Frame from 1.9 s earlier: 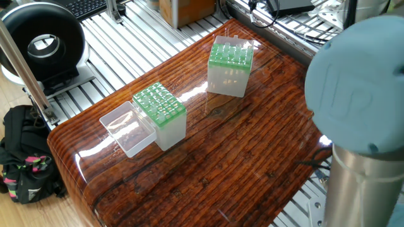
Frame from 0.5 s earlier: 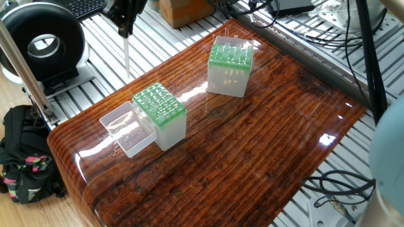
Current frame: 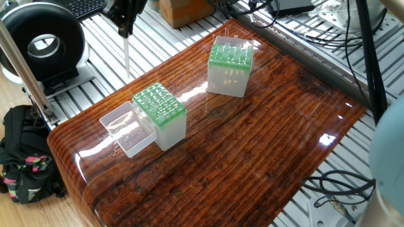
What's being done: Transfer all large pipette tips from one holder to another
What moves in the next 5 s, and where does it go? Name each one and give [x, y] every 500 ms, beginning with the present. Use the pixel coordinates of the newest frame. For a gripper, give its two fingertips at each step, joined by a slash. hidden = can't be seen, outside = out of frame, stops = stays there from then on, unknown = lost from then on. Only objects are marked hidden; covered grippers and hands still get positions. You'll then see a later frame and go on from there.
large clear pipette tip: [127, 57] [127, 57] [134, 67] [134, 67] [134, 68] [136, 73] [136, 74] [137, 76] stops
gripper: [125, 37]/[125, 37] [129, 45]/[129, 45] [132, 50]/[132, 50] [134, 53]/[134, 53] [134, 56]/[134, 55] [134, 56]/[134, 56] [133, 57]/[134, 56] [134, 59]/[135, 58] [132, 62]/[137, 58] [127, 65]/[138, 55] [124, 66]/[138, 53]

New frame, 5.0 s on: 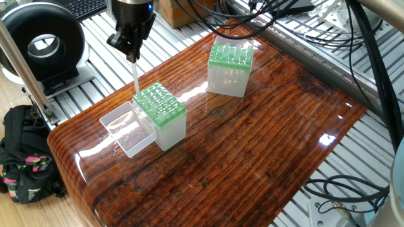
large clear pipette tip: [135, 78] [135, 78] [138, 88] [140, 98] [142, 105] stops
gripper: [124, 66]/[138, 53] [124, 67]/[138, 53] [125, 67]/[138, 54] [133, 54]/[142, 45] [170, 36]/[175, 27] [196, 33]/[199, 23] [202, 34]/[205, 24] [203, 39]/[206, 29] [204, 43]/[208, 34] [209, 46]/[213, 38] [212, 47]/[215, 39]

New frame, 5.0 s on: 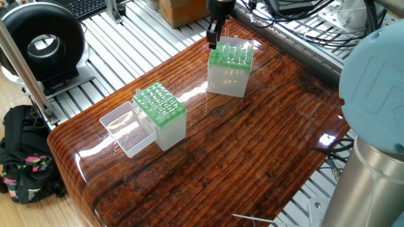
gripper: [211, 49]/[214, 41] [213, 50]/[217, 42] [214, 51]/[218, 44] [214, 53]/[218, 46] [216, 54]/[219, 47] [217, 55]/[220, 48] [217, 54]/[220, 48] [217, 54]/[220, 49] [218, 52]/[219, 50] [218, 50]/[219, 50] [218, 47]/[218, 47]

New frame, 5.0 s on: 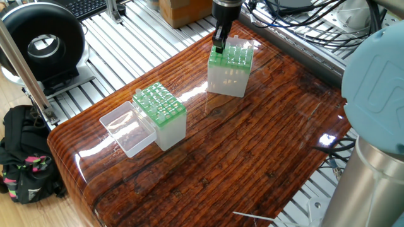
large clear pipette tip: [218, 62] [218, 62] [218, 62] [218, 62] [218, 62] [218, 62] [218, 62] [193, 39] [188, 34] [180, 41] [167, 53]
gripper: [219, 51]/[219, 50] [218, 48]/[218, 48] [217, 42]/[217, 42] [213, 31]/[214, 31] [212, 18]/[212, 18] [213, 5]/[213, 4] outside [193, 11]/[193, 11] [189, 18]/[189, 18] [184, 17]/[184, 17] [167, 26]/[167, 25]

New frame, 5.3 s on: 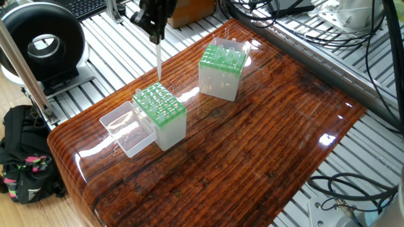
large clear pipette tip: [158, 60] [158, 60] [161, 67] [162, 73] [162, 73] [165, 91] [167, 99] [167, 99] [167, 99] [167, 99] [167, 111]
gripper: [156, 41]/[156, 41] [160, 52]/[160, 52] [159, 67]/[159, 67] [164, 76]/[164, 76] [167, 82]/[167, 81] [167, 83]/[167, 82] [166, 79]/[166, 79] [166, 79]/[166, 79] [166, 82]/[167, 81] [161, 90]/[173, 78] [161, 90]/[173, 77]

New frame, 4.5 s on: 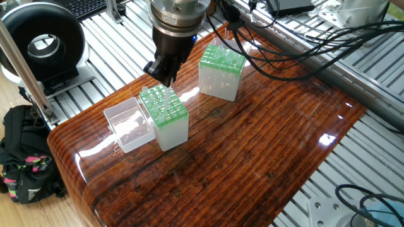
large clear pipette tip: [167, 99] [167, 111] [167, 120] stops
gripper: [167, 82]/[167, 82] [166, 79]/[166, 78] [166, 80]/[166, 79] [166, 83]/[168, 81] [161, 92]/[173, 78] [162, 85]/[173, 73] [175, 61]/[180, 50] [191, 48]/[192, 40] [197, 47]/[197, 38] [202, 52]/[204, 46] [205, 54]/[206, 45]

